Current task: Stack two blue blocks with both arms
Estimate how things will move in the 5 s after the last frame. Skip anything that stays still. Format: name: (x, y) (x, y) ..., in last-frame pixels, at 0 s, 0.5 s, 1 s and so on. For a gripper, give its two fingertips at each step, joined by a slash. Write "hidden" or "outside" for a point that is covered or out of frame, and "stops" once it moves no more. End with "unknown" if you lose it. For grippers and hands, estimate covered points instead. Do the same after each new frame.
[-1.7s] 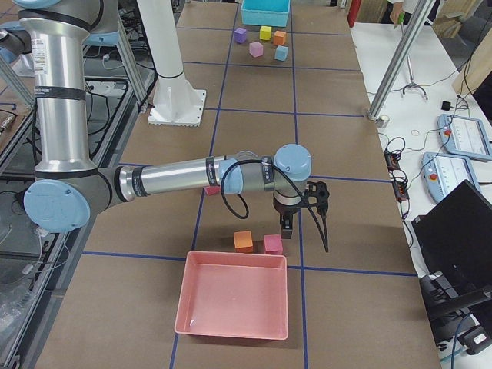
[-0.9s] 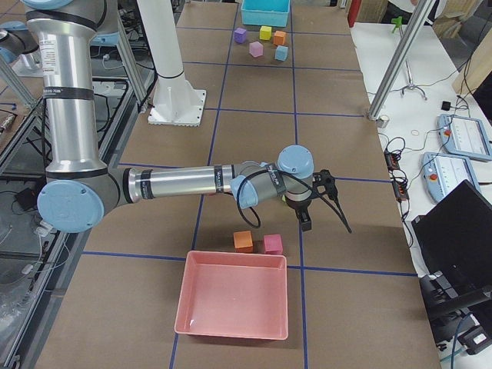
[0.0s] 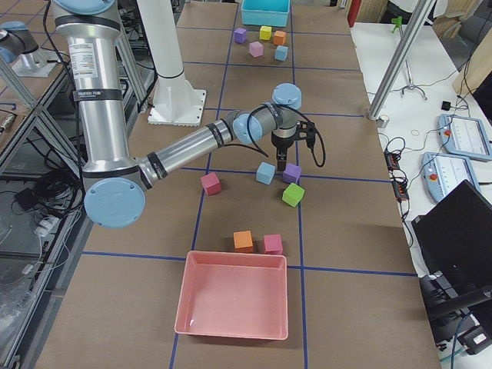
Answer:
robot's left gripper: outside (293, 4)/(292, 11) (289, 22)/(287, 29) (289, 27)/(287, 35) (289, 29)/(287, 37) (288, 38)/(286, 46) (289, 41)/(286, 49) (289, 41)/(286, 49) (289, 41)/(286, 49) (287, 42)/(285, 50) (284, 47)/(281, 54)
robot's right gripper: (281, 150)/(281, 170) (278, 151)/(274, 169) (275, 156)/(269, 172) (272, 156)/(265, 172) (272, 156)/(266, 171) (271, 156)/(266, 171) (271, 158)/(265, 173) (272, 163)/(267, 178) stops

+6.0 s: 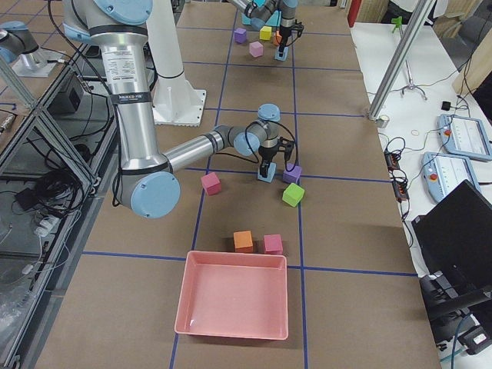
light blue block: (266, 172) (267, 165) (268, 158) (269, 151) (267, 131) (266, 112) (268, 108) stops
light blue block: (281, 53) (282, 52) (282, 52) (283, 51) (285, 49) (287, 47) (290, 47) (292, 48) (292, 50) (292, 52) hidden
robot's left gripper: (283, 48)/(280, 55) (282, 49)/(280, 55) (281, 50)/(280, 54) (283, 48)/(281, 52) (285, 43)/(284, 48) (287, 44)/(287, 48) (289, 45)/(291, 49) (291, 45)/(293, 49) (291, 45)/(294, 49) (290, 49)/(293, 53) (289, 54)/(292, 58)
robot's right gripper: (269, 164)/(265, 177) (269, 164)/(266, 173) (269, 161)/(267, 170) (270, 147)/(268, 156) (267, 119)/(266, 127) (267, 108)/(266, 115) (271, 101)/(270, 108) (269, 101)/(269, 108) (269, 103)/(269, 109) (270, 100)/(270, 109) (276, 94)/(275, 107)

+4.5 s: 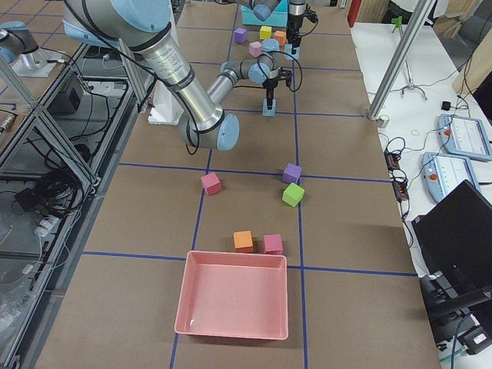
light blue block: (292, 52) hidden hidden hidden hidden (271, 92) (271, 94) stops
robot's left gripper: (289, 49)/(293, 53) (288, 55)/(292, 59) (282, 66)/(285, 70) (281, 77)/(283, 82) (278, 83)/(278, 88) (272, 89)/(271, 95) (271, 91)/(270, 97) (271, 92)/(270, 98) (271, 88)/(270, 98) (275, 81)/(275, 91) (291, 58)/(289, 67)
robot's right gripper: (270, 99)/(270, 108) (276, 94)/(276, 107) (282, 99)/(282, 113) (286, 100)/(286, 114) (288, 101)/(289, 115) (289, 101)/(290, 116) (289, 102)/(290, 117) (289, 102)/(290, 117) (289, 102)/(290, 117) (290, 101)/(291, 116) (301, 108)/(301, 125)

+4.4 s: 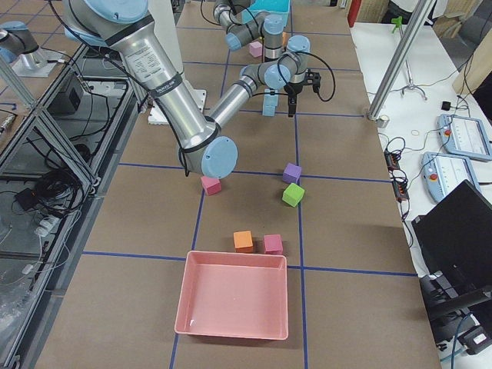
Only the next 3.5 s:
robot's left gripper: (273, 84)/(273, 94) (287, 64)/(286, 73) (304, 33)/(301, 41) outside/(308, 6) outside outside outside outside
robot's right gripper: (290, 101)/(290, 116) (297, 105)/(297, 121) (312, 130)/(313, 149) (314, 154)/(314, 174) (302, 184)/(303, 207) (282, 212)/(283, 236) stops

